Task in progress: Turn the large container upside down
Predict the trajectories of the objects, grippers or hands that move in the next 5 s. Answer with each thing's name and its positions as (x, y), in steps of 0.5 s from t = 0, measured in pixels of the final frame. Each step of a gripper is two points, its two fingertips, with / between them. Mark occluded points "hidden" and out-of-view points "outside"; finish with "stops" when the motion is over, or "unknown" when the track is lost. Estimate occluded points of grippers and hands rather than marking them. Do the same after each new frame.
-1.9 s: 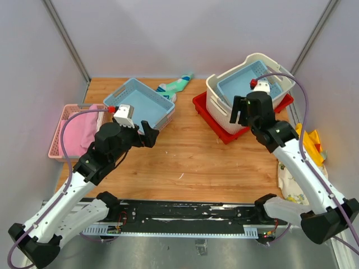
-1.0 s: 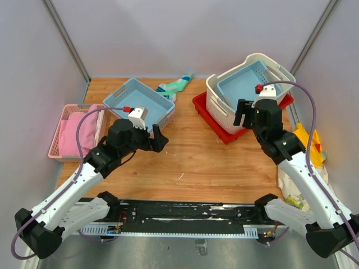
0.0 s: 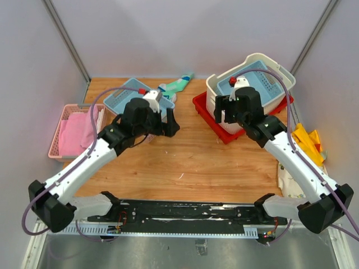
shallow blue basket: (140, 106) (140, 106) (140, 106) (139, 106) (140, 110) (149, 114) (150, 111) (154, 93) (162, 94) (193, 142) (196, 161)
empty pink basket: (141, 113) (141, 113) (141, 113) (141, 114) (141, 116) (150, 120) (151, 119) (153, 112) stops
green patterned sock: (174, 87) (174, 87) (174, 87) (175, 87) (177, 87) (181, 86) (183, 87) (188, 91) stops
robot's left gripper: (160, 123)/(179, 126) (153, 105)/(171, 100) (154, 99)/(170, 93) (155, 103)/(167, 98) (163, 106)/(168, 105) (168, 122)/(183, 122) (169, 117)/(176, 117) (166, 97)/(166, 97) (168, 94)/(168, 94) (183, 144)/(183, 144) (184, 157)/(184, 157)
robot's right gripper: (216, 112)/(233, 109) (223, 113)/(243, 111) (226, 118)/(246, 115) (225, 120)/(245, 117) (227, 120)/(247, 117) (229, 120)/(248, 117) (230, 121)/(250, 118) (231, 122)/(251, 119) (237, 122)/(257, 119) (256, 118)/(277, 120) (249, 119)/(271, 119)

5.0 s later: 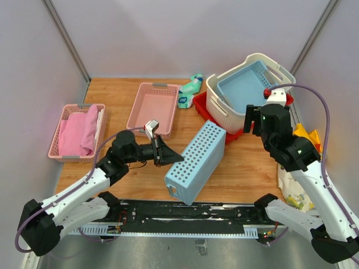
shallow blue basket: (196, 162) (184, 154) (184, 159) (185, 161) (185, 161) (185, 161) (186, 161) (188, 161) (189, 161) stops
empty pink basket: (154, 110) (154, 110) (154, 110) (154, 110) (153, 110) (154, 107) (163, 96) (164, 99) (157, 107) (154, 113) (152, 118)
robot's left gripper: (183, 159)/(183, 159) (170, 154)/(170, 153) (152, 161)/(163, 150) (136, 126)/(155, 120) (159, 114)/(175, 112) (171, 113)/(171, 113) (169, 85)/(169, 85) (163, 91)/(163, 91) (150, 101)/(150, 101) (142, 107)/(142, 105) (128, 123)/(135, 114)
robot's right gripper: (249, 119)/(270, 119) (249, 119)/(270, 119) (247, 121)/(268, 121) (243, 121)/(264, 121) (241, 121)/(262, 121) (239, 121)/(260, 120) (239, 121)/(259, 121) (240, 121)/(260, 121) (240, 122)/(259, 122) (239, 124)/(258, 123) (237, 124)/(257, 123)

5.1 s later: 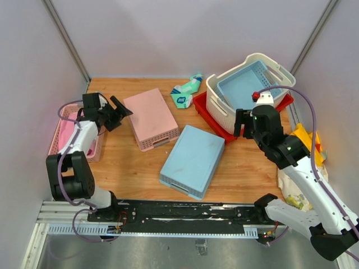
empty pink basket: (151, 119) (151, 119) (151, 119) (145, 111) (140, 103) (140, 103) (139, 103) (134, 100) (123, 95) (117, 93) (113, 92)
robot's left gripper: (121, 124)/(132, 113) (144, 119)/(163, 124) (151, 129)/(167, 139) (153, 118)/(167, 122) (149, 100)/(162, 97) (141, 92)/(152, 85) (150, 103)/(168, 105) (149, 100)/(162, 102) (134, 91)/(145, 87) (116, 89)/(128, 83) (136, 82)/(152, 81)
robot's right gripper: (236, 124)/(256, 123) (233, 124)/(253, 124) (232, 125)/(251, 124) (234, 124)/(254, 124) (232, 124)/(252, 122) (231, 122)/(251, 120) (229, 122)/(249, 120) (231, 123)/(251, 121) (233, 124)/(253, 123) (232, 126)/(251, 124) (233, 127)/(252, 125)

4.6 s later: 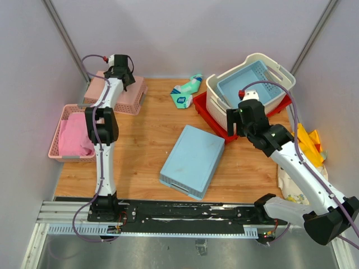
shallow blue basket: (192, 162) (192, 162) (192, 162) (192, 162) (192, 162) (176, 153) (160, 143) (145, 134) stops
empty pink basket: (116, 93) (112, 92) (108, 90) (104, 90) stops
robot's left gripper: (116, 88)/(128, 82) (140, 84)/(156, 83) (125, 98)/(138, 97) (134, 88)/(149, 86) (170, 122)/(189, 127) (153, 148)/(174, 148) (129, 149)/(149, 142) (140, 149)/(161, 146) (149, 133)/(165, 131) (153, 111)/(171, 108) (136, 158)/(154, 151)
robot's right gripper: (231, 126)/(251, 124) (232, 127)/(252, 126) (231, 128)/(250, 126) (229, 128)/(249, 127) (238, 130)/(258, 129) (211, 169)/(226, 170) (163, 138)/(176, 138) (207, 148)/(222, 148) (229, 145)/(247, 146) (231, 147)/(249, 148) (225, 147)/(243, 147)

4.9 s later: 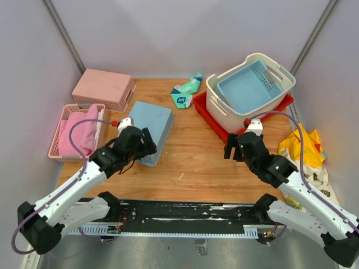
shallow blue basket: (145, 134) (146, 123) (148, 112) (149, 105) (150, 102) (152, 98) (152, 94) stops
blue perforated basket: (250, 88) (250, 88) (250, 88) (250, 88) (250, 88) (250, 88) (250, 88) (250, 88) (250, 88) (250, 88) (264, 77)
robot's left gripper: (136, 151)/(155, 145) (140, 166)/(156, 159) (155, 138)/(169, 133) (158, 120)/(173, 117) (147, 128)/(163, 125) (143, 122)/(160, 120) (149, 107)/(166, 107) (156, 131)/(175, 133) (151, 151)/(169, 149) (148, 152)/(166, 149) (146, 150)/(164, 148)
robot's right gripper: (226, 147)/(244, 147) (222, 147)/(240, 147) (226, 147)/(244, 148) (232, 150)/(251, 151) (235, 150)/(254, 151) (236, 151)/(254, 152) (249, 145)/(270, 147) (240, 98)/(262, 98) (218, 94)/(234, 91) (225, 90)/(225, 90) (245, 67)/(246, 67)

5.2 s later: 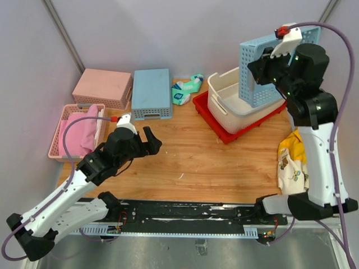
blue perforated basket: (275, 67) (197, 98) (184, 117) (172, 135) (162, 150) (171, 163) (175, 171) (175, 171) (180, 169) (177, 162) (167, 157)
robot's left gripper: (142, 144)/(160, 142) (113, 126)/(128, 117) (98, 129)/(108, 115) (105, 126)/(118, 112) (113, 124)/(129, 111) (128, 125)/(146, 115) (144, 133)/(164, 128) (142, 171)/(159, 166) (152, 181)/(168, 174) (159, 146)/(175, 139) (146, 129)/(164, 124)
robot's right gripper: (251, 64)/(252, 64) (199, 98)/(199, 98) (152, 128)/(152, 128) (153, 133)/(153, 133) (182, 133)/(182, 134) (199, 149)/(207, 155) (214, 167)/(228, 169) (205, 147)/(219, 146) (200, 157)/(212, 157) (201, 170)/(211, 170) (200, 153)/(212, 154)

